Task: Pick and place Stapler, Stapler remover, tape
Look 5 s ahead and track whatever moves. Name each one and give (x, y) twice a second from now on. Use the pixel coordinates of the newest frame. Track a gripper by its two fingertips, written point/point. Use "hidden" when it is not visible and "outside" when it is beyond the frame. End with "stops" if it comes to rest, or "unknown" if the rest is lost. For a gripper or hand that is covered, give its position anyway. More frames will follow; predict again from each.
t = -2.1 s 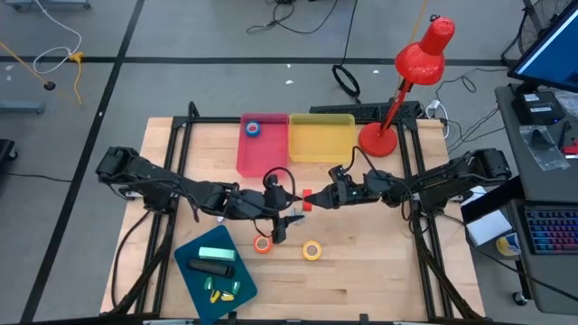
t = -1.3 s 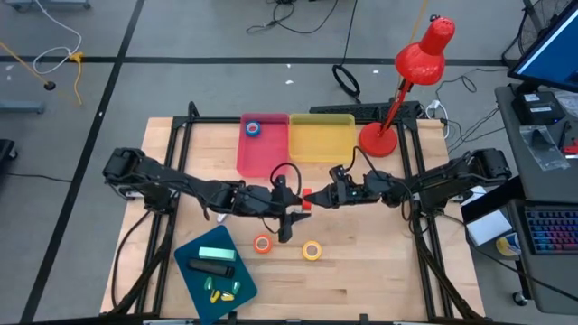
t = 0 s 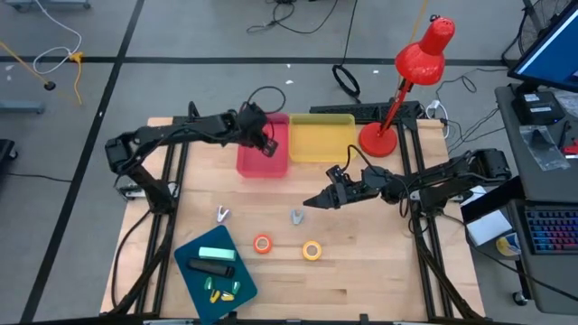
robot's left gripper: (266, 139)/(268, 140) (276, 131)/(278, 132) (272, 131)/(275, 132) (275, 126)/(280, 128) (274, 128)/(284, 132) (266, 178)/(269, 191) (268, 217)/(268, 232) (261, 228)/(261, 242) (253, 235)/(253, 241) (254, 202)/(255, 204) (249, 127)/(251, 129)

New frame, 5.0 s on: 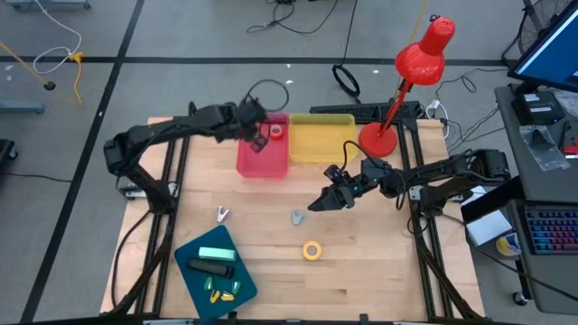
robot's left gripper: (249, 127)/(251, 129) (253, 140)/(255, 141) (247, 139)/(250, 142) (247, 137)/(252, 143) (262, 135)/(268, 141) (270, 172)/(273, 179) (262, 177)/(265, 184) (262, 181)/(264, 188) stops
robot's right gripper: (311, 208)/(308, 208) (311, 209)/(308, 208) (311, 208)/(308, 208) (311, 208)/(308, 208) (329, 235)/(323, 233) (327, 251)/(322, 247) (323, 233)/(323, 228) (319, 238)/(320, 236) (317, 244)/(319, 238) (313, 243)/(315, 235) (312, 242)/(313, 233)

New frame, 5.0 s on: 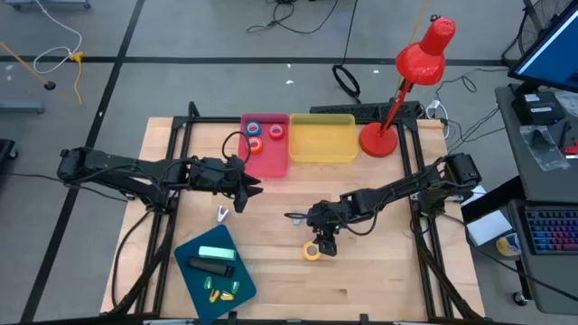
yellow tape roll: (312, 250) (305, 234) (298, 218) (291, 201) (288, 190) (285, 179) (280, 164) (275, 150) (272, 139) hidden hidden
robot's left gripper: (261, 182)/(264, 190) (261, 182)/(264, 190) (262, 182)/(264, 189) (270, 185)/(270, 194) (282, 186)/(281, 195) (286, 182)/(287, 191) (286, 194)/(286, 196) (270, 168)/(271, 170) (273, 144)/(275, 145) (274, 150)/(275, 151) (274, 150)/(277, 152)
robot's right gripper: (312, 242)/(313, 233) (312, 249)/(313, 239) (313, 242)/(313, 240) (291, 197)/(291, 195) (286, 175)/(286, 173) (282, 176)/(283, 175) (286, 189)/(286, 183) (316, 212)/(316, 204) (323, 203)/(323, 195) (330, 191)/(329, 183) (330, 187)/(329, 179)

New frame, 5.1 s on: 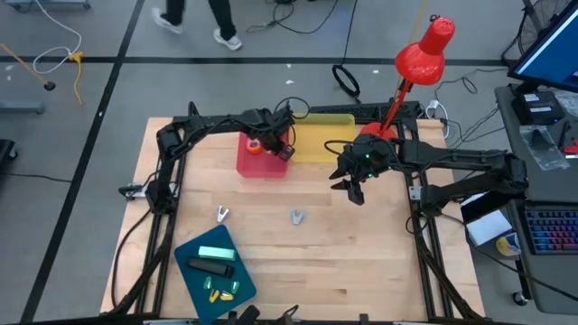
robot's left gripper: (276, 149)/(279, 151) (274, 148)/(281, 154) (252, 157)/(261, 164) (225, 195)/(234, 203) (219, 205)/(228, 212) (219, 214)/(228, 221) (225, 216)/(226, 218) (255, 191)/(256, 192) (294, 149)/(295, 150) (317, 130)/(319, 131) (315, 130)/(316, 131)
robot's right gripper: (330, 187)/(329, 179) (330, 187)/(329, 179) (330, 187)/(329, 179) (329, 187)/(329, 179) (329, 187)/(329, 179) (329, 187)/(329, 179) (329, 187)/(328, 179) (338, 185)/(339, 177) (349, 178)/(349, 171) (356, 180)/(356, 174) (355, 182)/(355, 176)

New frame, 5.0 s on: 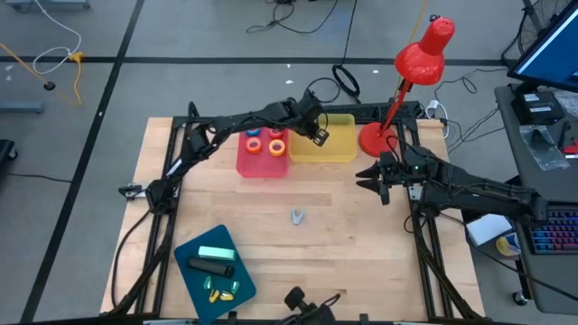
robot's left gripper: (315, 130)/(316, 131) (317, 130)/(319, 132) (312, 136)/(314, 137) (312, 138)/(317, 140) (306, 140)/(310, 145) (283, 135)/(287, 142) (261, 154)/(264, 160) (250, 168)/(253, 173) (249, 174)/(251, 179) stops
robot's right gripper: (355, 182)/(355, 176) (355, 182)/(355, 176) (355, 182)/(355, 176) (355, 181)/(355, 176) (355, 175)/(352, 168) (326, 196)/(324, 187) (310, 213)/(307, 205) (306, 218)/(302, 211) (299, 221)/(295, 214) (305, 215)/(302, 210) (307, 207)/(306, 206)

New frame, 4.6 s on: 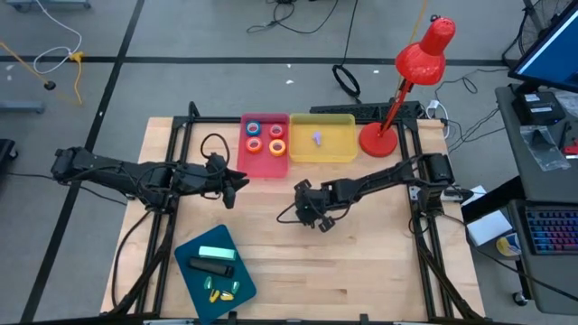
grey-blue staple remover: (297, 217) hidden (306, 166) hidden hidden hidden (333, 144) stops
robot's left gripper: (248, 175)/(251, 181) (248, 175)/(251, 180) (247, 174)/(251, 179) (247, 174)/(251, 179) (247, 174)/(251, 179) (247, 180)/(249, 187) (234, 188)/(234, 195) (226, 194)/(225, 201) (225, 199)/(223, 206) stops
robot's right gripper: (305, 211)/(302, 207) (307, 204)/(306, 204) (317, 145)/(317, 145) (330, 146)/(330, 146) (329, 147)/(330, 144) (330, 143)/(332, 138) (351, 153)/(353, 149) (360, 162)/(362, 159) (363, 173)/(363, 170) (363, 170)/(364, 167) (366, 177)/(367, 174)

